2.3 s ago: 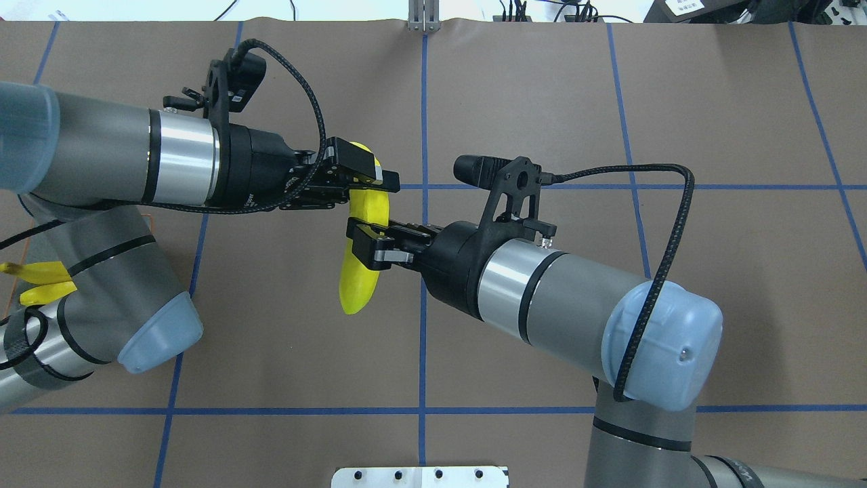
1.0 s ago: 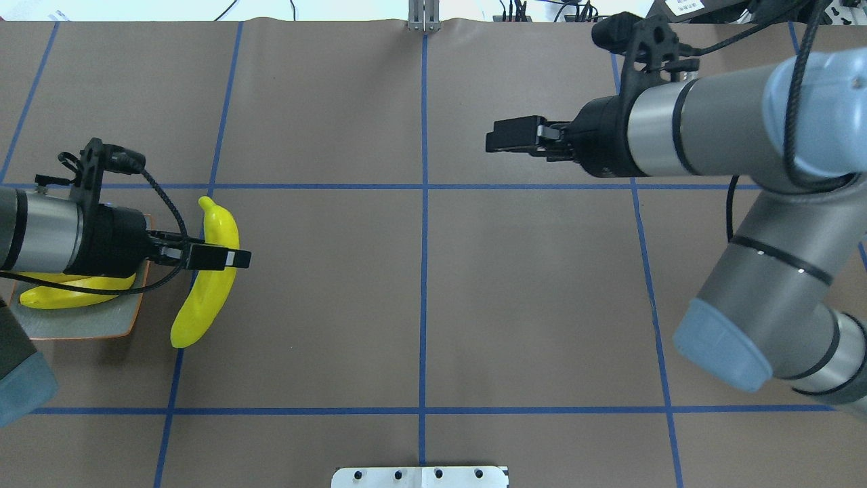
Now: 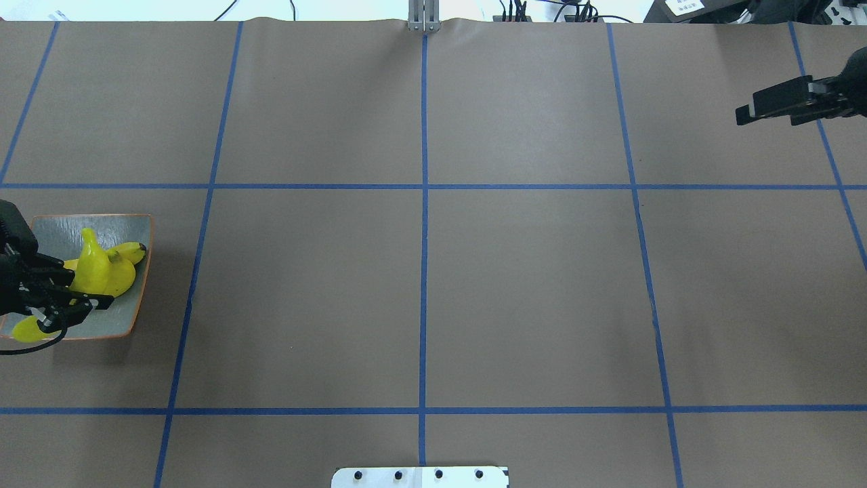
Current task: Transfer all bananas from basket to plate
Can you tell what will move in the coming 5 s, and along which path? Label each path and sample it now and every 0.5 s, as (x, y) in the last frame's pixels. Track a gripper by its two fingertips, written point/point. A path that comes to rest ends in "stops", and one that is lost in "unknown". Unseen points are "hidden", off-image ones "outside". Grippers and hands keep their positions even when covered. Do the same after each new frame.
bright yellow banana: (74, 287) (66, 284) (72, 286) (82, 296) stops
robot's left gripper: (103, 284)/(114, 300) (89, 280)/(100, 297) (95, 278)/(106, 295) (93, 259)/(119, 299) (103, 240)/(130, 279) (105, 237)/(135, 272) (107, 236)/(137, 270) (109, 239)/(139, 270) (113, 240)/(144, 269) stops
robot's right gripper: (734, 119)/(784, 119) (785, 116)/(835, 115) (810, 123)/(862, 120) (826, 123)/outside outside outside outside outside outside outside outside

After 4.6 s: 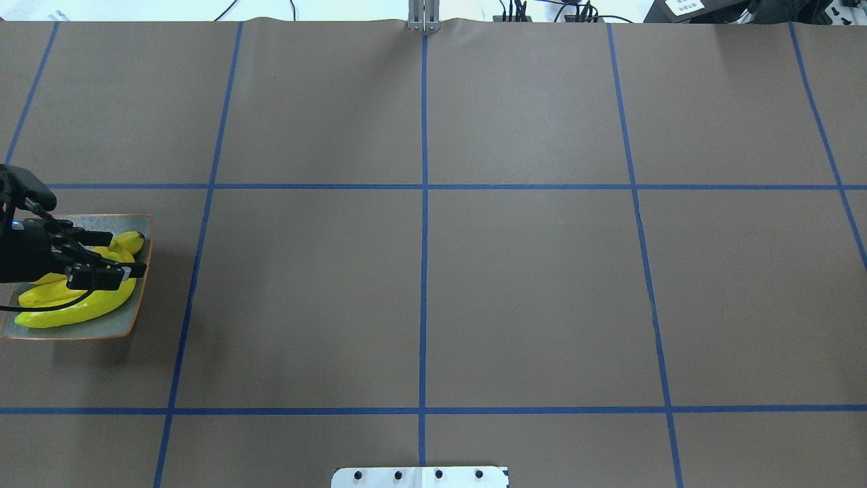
dark-tipped yellow banana: hidden hidden hidden hidden hidden hidden hidden (780, 61) (677, 55) (546, 71) (464, 103)
robot's left gripper: (114, 240)/(145, 269) (119, 237)/(150, 266) (120, 238)/(151, 267) (122, 240)/(151, 269) (122, 239)/(152, 269) (127, 239)/(157, 267) (159, 229)/(190, 249) (210, 202)/(242, 210) (274, 169)/(306, 160) (329, 175)/(362, 158) (370, 213)/(406, 201)
robot's right gripper: outside outside outside outside outside outside outside (825, 54)/(850, 60) (672, 37)/(697, 51) (533, 58)/(556, 76) (456, 92)/(479, 110)

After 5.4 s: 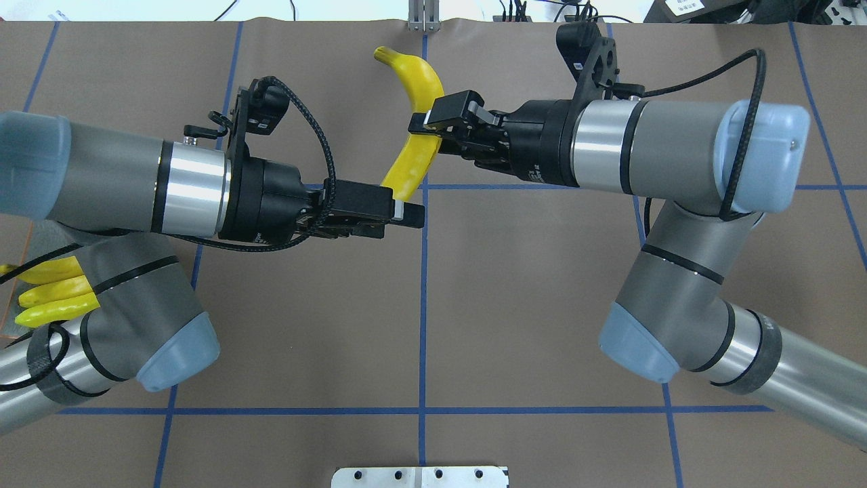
dark-tipped yellow banana: (416, 127) (406, 147) (398, 161) (375, 166) (241, 172) (107, 188) (43, 224) (50, 258) (57, 270) (72, 276) (71, 278)
robot's left gripper: (384, 226)/(420, 216) (389, 227)/(424, 218) (406, 227)/(422, 223) (386, 230)/(400, 227) (255, 240)/(267, 241) (106, 249)/(117, 248) (42, 277)/(57, 274) (59, 311)/(76, 309) (57, 319)/(74, 318) (53, 317)/(75, 317) (37, 305)/(71, 309)
robot's right gripper: (412, 123)/(433, 141) (401, 142)/(420, 159) (390, 145)/(415, 166) (417, 109)/(457, 145) (522, 85)/(561, 117) (637, 97)/(675, 119) (774, 128)/(812, 140) (851, 154)/outside (864, 154)/outside outside outside

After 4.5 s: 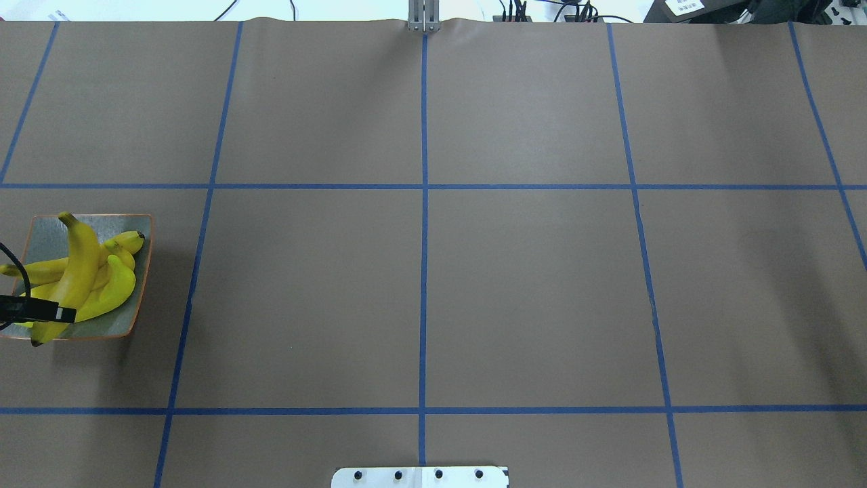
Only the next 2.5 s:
robot's left gripper: (53, 317)/(75, 317) (36, 305)/(71, 309) outside/(26, 282) outside outside outside

